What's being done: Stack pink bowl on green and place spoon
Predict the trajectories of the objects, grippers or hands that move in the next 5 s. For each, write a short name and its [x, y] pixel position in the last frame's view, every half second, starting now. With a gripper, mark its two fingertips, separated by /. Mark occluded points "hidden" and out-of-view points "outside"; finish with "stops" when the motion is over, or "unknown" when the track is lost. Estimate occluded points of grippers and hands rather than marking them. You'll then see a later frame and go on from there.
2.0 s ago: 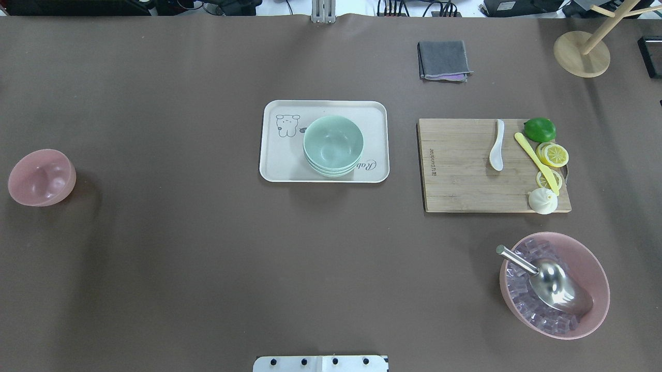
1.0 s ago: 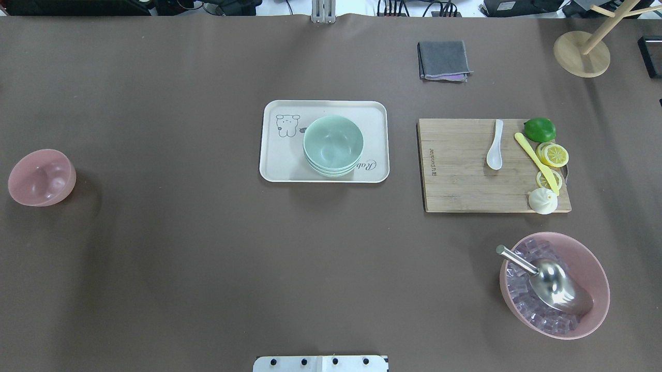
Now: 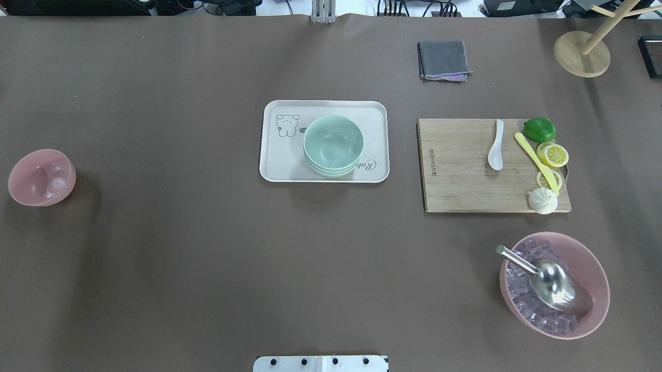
small pink bowl: [42, 178] [42, 178] [42, 178] [42, 178] [42, 178] [44, 179] [58, 185] [121, 142] [224, 104] [321, 107] [336, 127]
robot's left gripper: outside outside outside outside outside outside/[25, 172] [43, 182]/[50, 184] [98, 149]/[100, 149] [225, 113]/[227, 112] [293, 116]/[295, 115] [305, 133]/[308, 133]
robot's right gripper: outside [660, 110]/outside [651, 110]/outside [650, 111]/outside [647, 113]/outside [638, 114]/outside [628, 114]/[660, 108] [595, 118]/[625, 113] [507, 136]/[538, 136] [483, 143]/[506, 144] [486, 143]/[508, 143]

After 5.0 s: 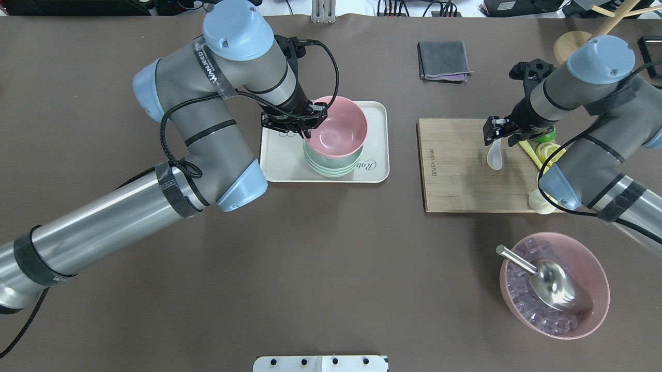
small pink bowl: [336, 127] [337, 134] [333, 142] stops
white ceramic spoon: [496, 148] [497, 148] [498, 148] [478, 136] [437, 126] [345, 122] [332, 126] [338, 133] stops
robot's left gripper: [305, 133]/[308, 133] [307, 140]/[309, 139] [294, 138]/[309, 136] [269, 138]/[308, 134] [219, 134]/[258, 131] [155, 117]/[193, 120] [150, 116]/[188, 119] [121, 114]/[158, 121] outside/[25, 118] outside outside
robot's right gripper: [486, 143]/[508, 143] [493, 141]/[510, 141] [491, 142]/[506, 142] [488, 136]/[490, 137] [435, 111]/[438, 112] [345, 111]/[348, 112] [358, 109]/[375, 119] [487, 84]/[523, 98] [651, 92]/outside outside outside

